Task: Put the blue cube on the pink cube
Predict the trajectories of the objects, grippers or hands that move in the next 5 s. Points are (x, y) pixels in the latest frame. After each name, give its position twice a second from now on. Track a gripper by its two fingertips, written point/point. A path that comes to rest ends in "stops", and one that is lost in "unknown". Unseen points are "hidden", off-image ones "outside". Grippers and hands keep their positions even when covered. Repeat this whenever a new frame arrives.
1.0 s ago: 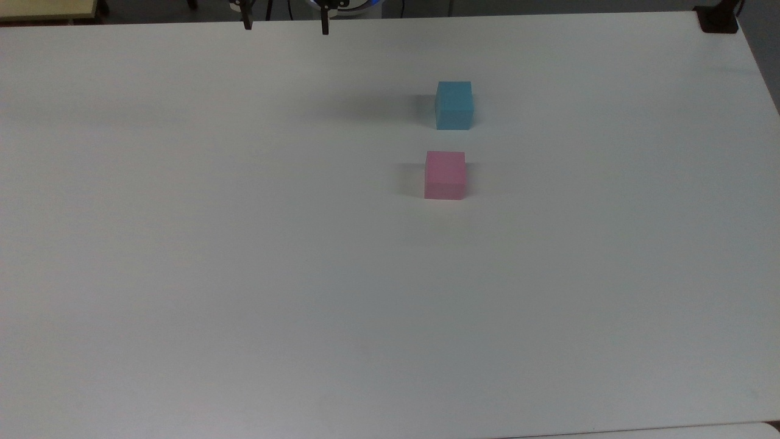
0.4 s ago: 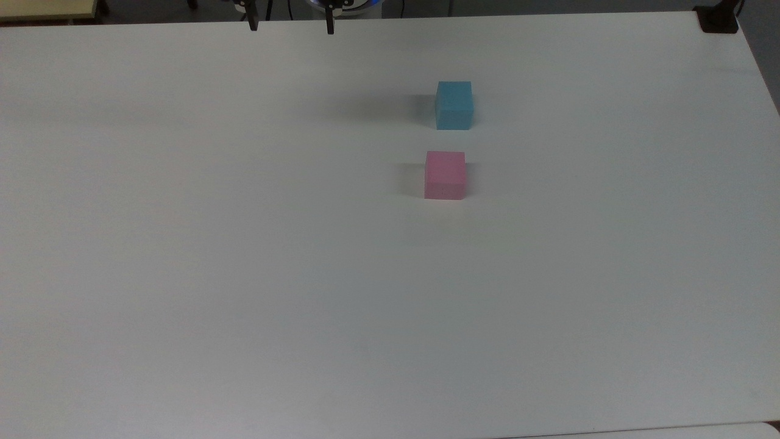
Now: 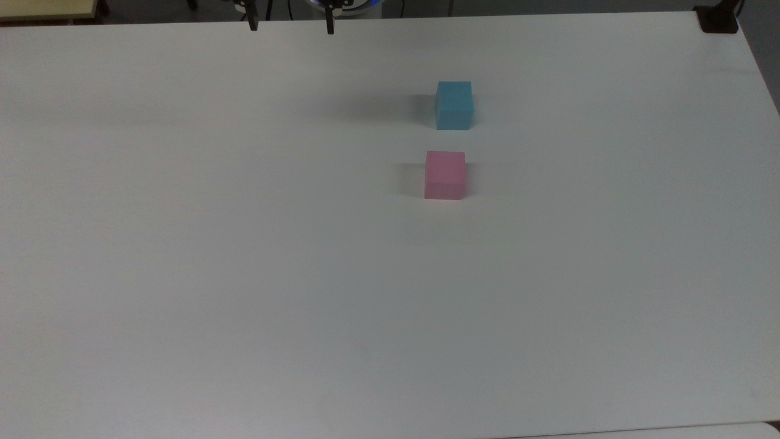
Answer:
blue cube: (455, 105) (455, 105) (455, 105) (455, 105) (455, 105) (455, 105) (453, 106) (454, 108) (454, 124) (441, 145) (438, 157)
gripper: (258, 21)/(328, 24) (296, 33)/(363, 31) (366, 58)/(424, 49) (397, 81)/(446, 74) (423, 97)/(471, 95) (427, 103)/(471, 101) (437, 106)/(473, 107) (439, 108)/(473, 108) (440, 120)/(468, 120) (426, 141)/(458, 139) (424, 154)/(455, 151)

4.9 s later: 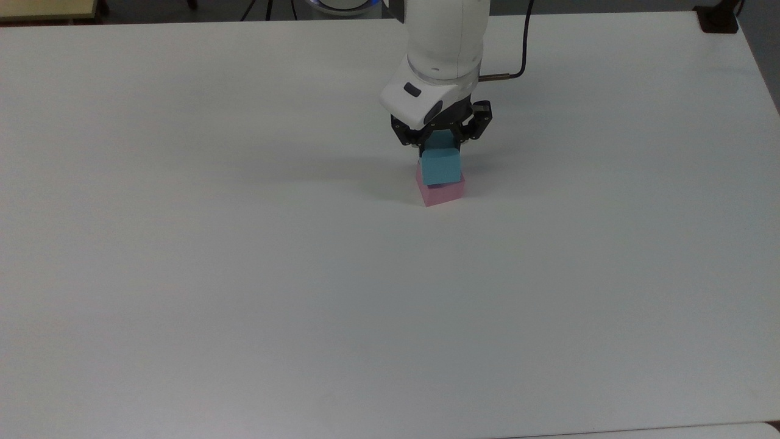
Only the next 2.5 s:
blue cube: (440, 157) (433, 156) (426, 158) stops
gripper: (425, 152)/(456, 150) (419, 154)/(448, 148) (412, 153)/(456, 144) (413, 144)/(470, 138) (404, 97)/(465, 94) (317, 6)/(384, 15)

